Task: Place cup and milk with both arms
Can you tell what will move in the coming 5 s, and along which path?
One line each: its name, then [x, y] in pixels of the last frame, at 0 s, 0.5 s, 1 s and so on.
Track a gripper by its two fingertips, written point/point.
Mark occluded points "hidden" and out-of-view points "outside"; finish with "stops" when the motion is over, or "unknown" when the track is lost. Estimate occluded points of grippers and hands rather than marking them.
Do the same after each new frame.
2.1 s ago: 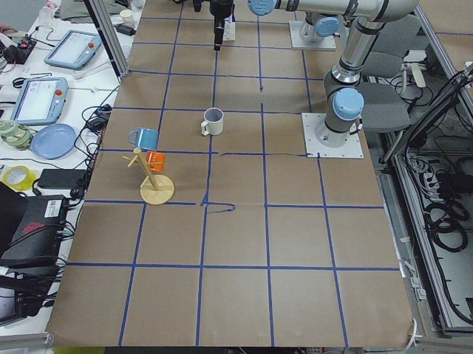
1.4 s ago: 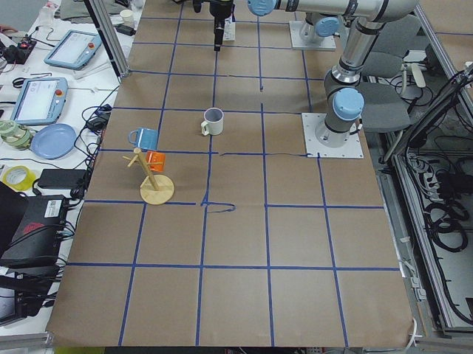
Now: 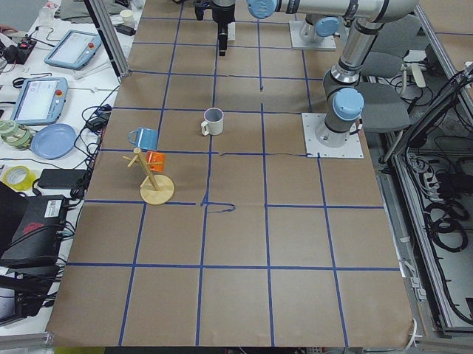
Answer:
white mug: [213, 122] [213, 122] [213, 122] [213, 122] [213, 122] [213, 122] [213, 122] [215, 90] [214, 76] [211, 72] [209, 68]
right gripper: [222, 55]/[222, 51] [221, 63]/[221, 58] [219, 78]/[219, 73] [218, 109]/[218, 102] [218, 128]/[218, 121] [216, 126]/[216, 121] [215, 125]/[215, 121] [221, 92]/[221, 89] [220, 78]/[220, 75] [217, 73]/[217, 70] [214, 70]/[214, 66]

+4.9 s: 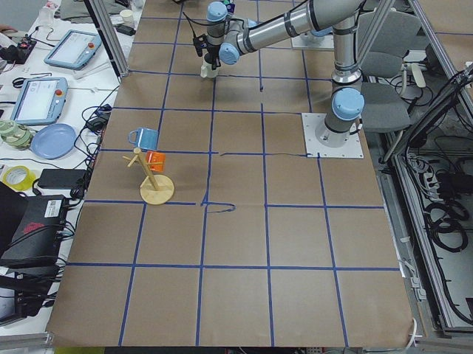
blue and white milk carton: [228, 21] [228, 21] [227, 21] [225, 20] [224, 20] [221, 21] [216, 30] [211, 39] [207, 47] stops
right gripper: [214, 69]/[214, 66] [213, 70]/[213, 66] [212, 69]/[212, 64] [213, 65]/[213, 60] [214, 60]/[214, 56] [215, 57]/[215, 52] stops
left gripper: outside outside [228, 10]/[228, 4] [226, 9]/[226, 4] [224, 9]/[224, 4] [221, 11]/[221, 6] [216, 20]/[216, 14] [211, 29]/[211, 23] [206, 36]/[206, 30] stops

